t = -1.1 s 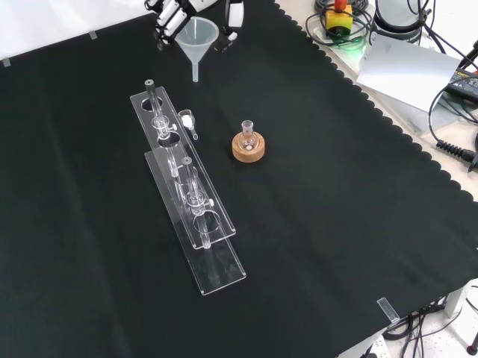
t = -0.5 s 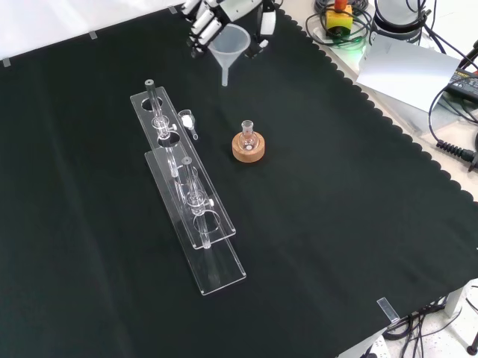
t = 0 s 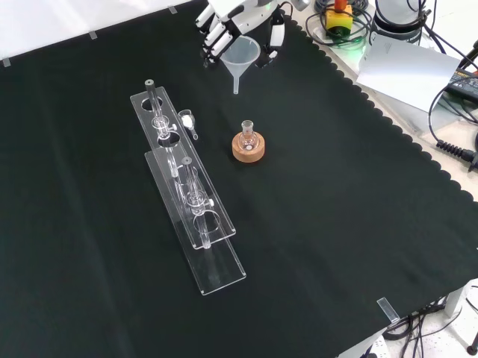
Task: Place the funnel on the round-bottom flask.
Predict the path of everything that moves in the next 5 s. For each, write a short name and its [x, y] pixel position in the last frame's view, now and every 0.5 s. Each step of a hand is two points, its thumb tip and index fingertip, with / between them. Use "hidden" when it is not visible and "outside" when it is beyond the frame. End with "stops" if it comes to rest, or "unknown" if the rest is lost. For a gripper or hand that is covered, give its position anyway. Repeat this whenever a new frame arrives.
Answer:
translucent plastic funnel: [239, 58] [242, 71] [245, 81] [248, 87] [249, 90] [248, 91] [249, 95] [248, 98] stops
white five-fingered robot hand: [260, 64]/[207, 64] [262, 76]/[211, 78] [265, 86]/[215, 88] [267, 92]/[219, 95] [268, 95]/[219, 98] [267, 97]/[219, 100] [268, 101]/[220, 104] [268, 103]/[219, 107] stops

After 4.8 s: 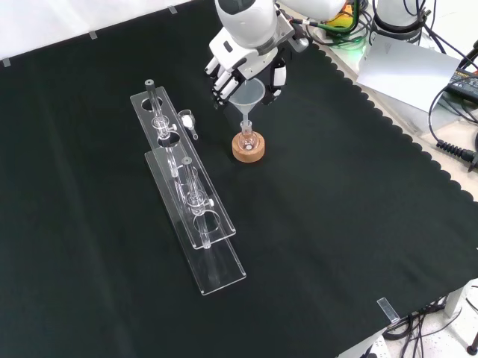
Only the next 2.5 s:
translucent plastic funnel: [246, 98] [247, 101] [246, 104] [246, 106] [245, 108] [241, 110]
white five-fingered robot hand: [265, 102]/[217, 107] [266, 107]/[218, 111] [266, 108]/[217, 113] [266, 110]/[218, 116] [269, 110]/[217, 116] [274, 110]/[215, 115]

